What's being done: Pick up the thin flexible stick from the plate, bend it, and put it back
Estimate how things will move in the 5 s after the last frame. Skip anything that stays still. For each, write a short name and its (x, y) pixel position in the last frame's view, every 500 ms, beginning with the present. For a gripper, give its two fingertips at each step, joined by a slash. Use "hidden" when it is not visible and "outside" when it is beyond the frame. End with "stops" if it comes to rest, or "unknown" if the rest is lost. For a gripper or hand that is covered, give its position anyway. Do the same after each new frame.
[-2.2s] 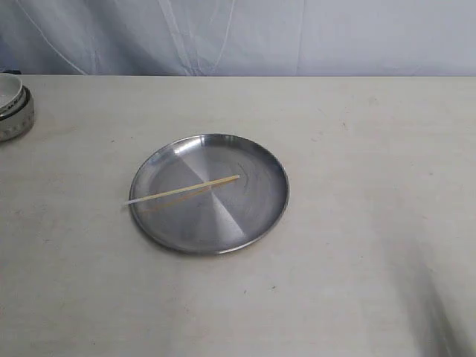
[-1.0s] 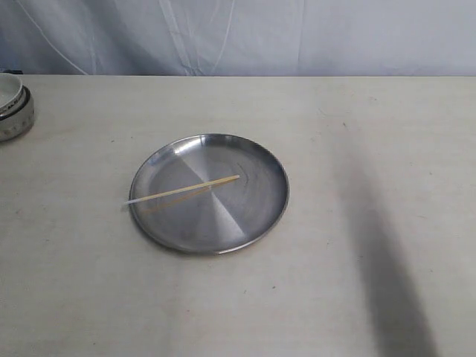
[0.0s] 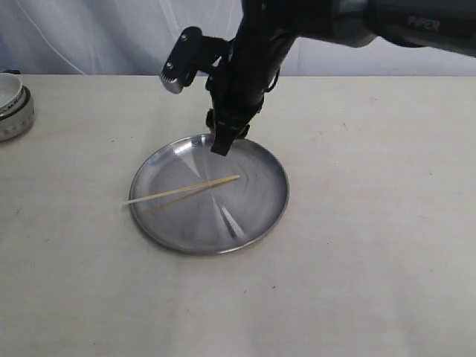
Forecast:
thin yellow flexible stick: (182, 190) (182, 190) (182, 190) (182, 190) (186, 185) (182, 165) (171, 138) (163, 126) (151, 133) (131, 138) (113, 143)
robot's left gripper: outside outside outside outside outside outside outside outside (43, 108)/(54, 69) (51, 99)/(66, 64) (58, 101)/(74, 67)
robot's right gripper: (218, 143)/(226, 118) (198, 180)/(204, 157) (182, 193)/(187, 171) (190, 203)/(194, 181) (201, 201)/(204, 181) (206, 181)/(206, 179) (182, 161)/(183, 159) (180, 139)/(181, 137) (162, 147)/(163, 145) (137, 156)/(139, 154) (118, 154)/(120, 152)

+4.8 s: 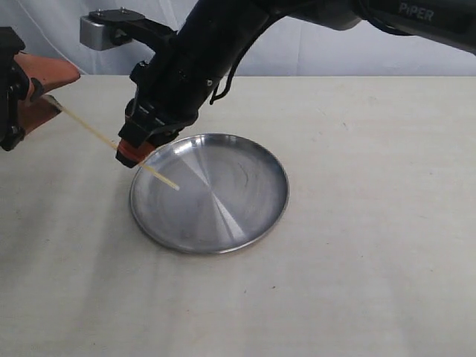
thin yellow flexible stick: (116, 147) (109, 139) (110, 139) (112, 138) (111, 139) (114, 129) (109, 121) (128, 103) (139, 98) (151, 89) (166, 94)
robot's left gripper: (58, 101)/(73, 67) (63, 89)/(68, 78) (69, 83)/(69, 81) (70, 80)/(70, 79) (70, 79)/(71, 77) (71, 68)/(72, 66) (69, 65)/(69, 63) (82, 73)/(83, 71) (97, 88)/(98, 86) (109, 79)/(110, 77) (137, 95)/(138, 94)
robot's right gripper: (123, 160)/(124, 159) (116, 151)/(118, 149) (115, 149)/(117, 147) (115, 149)/(119, 145) (118, 158)/(137, 136) (125, 166)/(143, 145) (124, 164)/(125, 163) (143, 140)/(145, 140) (154, 131)/(156, 131) (162, 119)/(164, 119) (183, 119)/(185, 119)

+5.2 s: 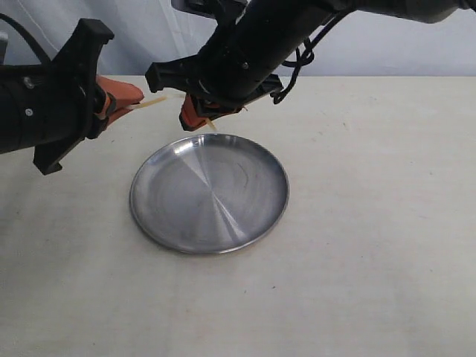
thin yellow flexible stick: (173, 97) (175, 102) (177, 106) (179, 111) (179, 105) (179, 99) (179, 96) (181, 97) (182, 90) (184, 79) (203, 95)
robot's left gripper: (139, 96)/(139, 94) (150, 99)/(151, 97) (147, 100)/(148, 99) (141, 95)/(141, 93) (155, 112)/(156, 110) (161, 111)/(162, 109) (163, 110)/(163, 109) (165, 110)/(166, 109) (166, 110)/(167, 109) (158, 128)/(178, 94) (130, 121)/(151, 86)
robot's right gripper: (186, 122)/(188, 122) (188, 109)/(190, 109) (193, 113)/(195, 113) (187, 139)/(188, 139) (158, 122)/(160, 122) (156, 98)/(157, 98) (164, 95)/(165, 95) (171, 96)/(172, 96) (172, 98)/(173, 97) (176, 95)/(177, 94) (202, 106)/(203, 106)

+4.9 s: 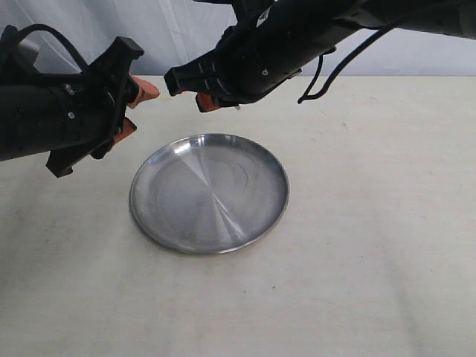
thin yellow flexible stick: (201, 92) (216, 121) (220, 167) (222, 202) stops
robot's left gripper: (134, 122)/(155, 87) (83, 107)/(105, 72) (33, 69)/(61, 34) (22, 65)/(25, 63) (57, 88)/(58, 88) (63, 90)/(63, 90) (63, 90)/(63, 90) (63, 90)/(63, 90) (63, 90)/(63, 90) (63, 90)/(63, 90) (19, 109)/(20, 108)
robot's right gripper: (199, 106)/(201, 106) (221, 136)/(223, 136) (203, 163)/(237, 155) (261, 99)/(261, 99) (334, 118)/(335, 118) (350, 110)/(351, 110) outside outside outside outside outside

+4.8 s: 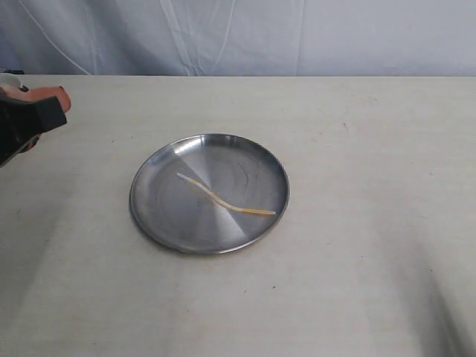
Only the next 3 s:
robot's left gripper: (61, 94)/(61, 94) outside outside outside outside outside outside

